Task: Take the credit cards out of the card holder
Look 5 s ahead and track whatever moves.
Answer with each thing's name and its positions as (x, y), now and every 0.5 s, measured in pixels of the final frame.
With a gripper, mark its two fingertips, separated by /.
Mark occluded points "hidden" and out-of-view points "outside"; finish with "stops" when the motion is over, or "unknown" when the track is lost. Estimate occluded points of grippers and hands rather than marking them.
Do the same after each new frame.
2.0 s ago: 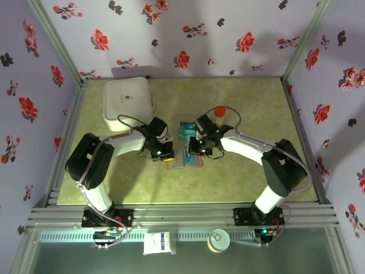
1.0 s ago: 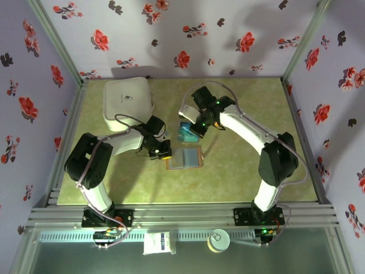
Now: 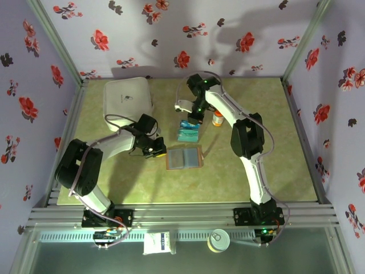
robot's left gripper: (165, 153)/(165, 153) (164, 154)/(165, 154) (164, 154)/(165, 154) (164, 154)/(165, 154) (165, 154)/(165, 154) (166, 158)/(166, 158) (167, 160)/(167, 160) (167, 161)/(167, 161) stops
robot's right gripper: (191, 124)/(191, 123) (191, 123)/(191, 123) (191, 123)/(192, 122) (191, 121)/(191, 120) (188, 121)/(190, 120) (178, 144)/(179, 144) (178, 150)/(182, 150) (174, 155)/(179, 156) (175, 158)/(179, 159) (177, 158)/(181, 159) (179, 157)/(183, 157)

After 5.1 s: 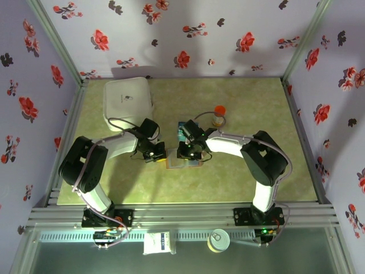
robot's left gripper: (165, 158)/(165, 158) (167, 154)/(168, 153) (171, 153)/(174, 151) (170, 156)/(175, 154) (172, 154)/(175, 153) (177, 151)/(179, 150) (185, 151)/(188, 149) (189, 148)/(192, 146) (186, 151)/(189, 150) (177, 152)/(178, 151) (169, 154)/(170, 153)
robot's right gripper: (180, 157)/(183, 157) (181, 157)/(184, 157) (180, 156)/(183, 157) (180, 155)/(182, 157) (179, 155)/(182, 156) (187, 144)/(190, 146) (194, 147)/(197, 149) (195, 146)/(199, 148) (195, 149)/(198, 151) (186, 149)/(190, 151) (178, 151)/(181, 152)

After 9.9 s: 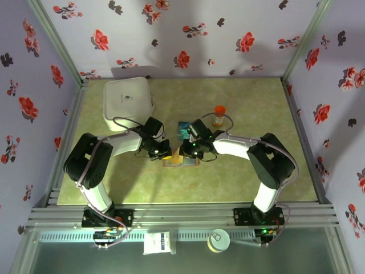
gold credit card: (177, 156) (184, 155) (186, 150) (188, 141) (190, 126) (192, 113) (191, 115) (189, 119) stops
robot's right gripper: (181, 154)/(183, 155) (186, 154)/(187, 154) (189, 149)/(189, 149) (190, 138)/(190, 138) (193, 122)/(193, 121) (192, 111)/(192, 111) (192, 114)/(192, 114) (192, 110)/(193, 109) (190, 110)/(190, 110) (189, 113)/(189, 112) (189, 114)/(189, 114)

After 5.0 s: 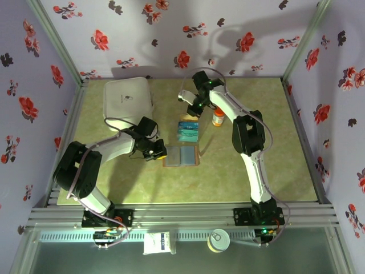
robot's left gripper: (165, 156)/(166, 155) (164, 157)/(164, 157) (164, 156)/(164, 156) (164, 156)/(164, 156) (164, 157)/(164, 157) (164, 158)/(164, 158) (165, 157)/(165, 157) (165, 157)/(165, 157) (165, 156)/(165, 156) (168, 151)/(170, 150) (170, 154)/(173, 153)
robot's right gripper: (189, 114)/(189, 114) (191, 111)/(192, 110) (183, 123)/(185, 122) (182, 147)/(185, 147) (175, 155)/(180, 155) (174, 155)/(177, 156) (174, 156)/(178, 156) (177, 156)/(181, 157) stops

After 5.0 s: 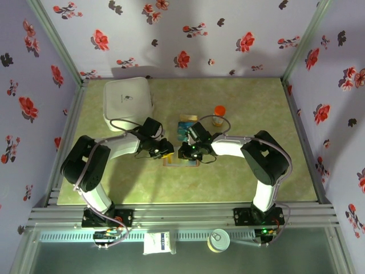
robot's left gripper: (170, 154)/(173, 153) (173, 153)/(175, 152) (181, 149)/(183, 148) (189, 149)/(193, 148) (190, 151)/(195, 149) (191, 149)/(193, 148) (192, 153)/(195, 152) (194, 148)/(196, 147) (178, 145)/(179, 145) (170, 153)/(170, 153) (169, 154)/(169, 154)
robot's right gripper: (179, 157)/(182, 157) (179, 155)/(182, 156) (188, 144)/(192, 145) (196, 144)/(200, 145) (197, 144)/(201, 145) (197, 144)/(201, 145) (198, 148)/(202, 149) (197, 147)/(201, 148) (186, 152)/(189, 152) (181, 155)/(183, 155) (186, 159)/(187, 159)

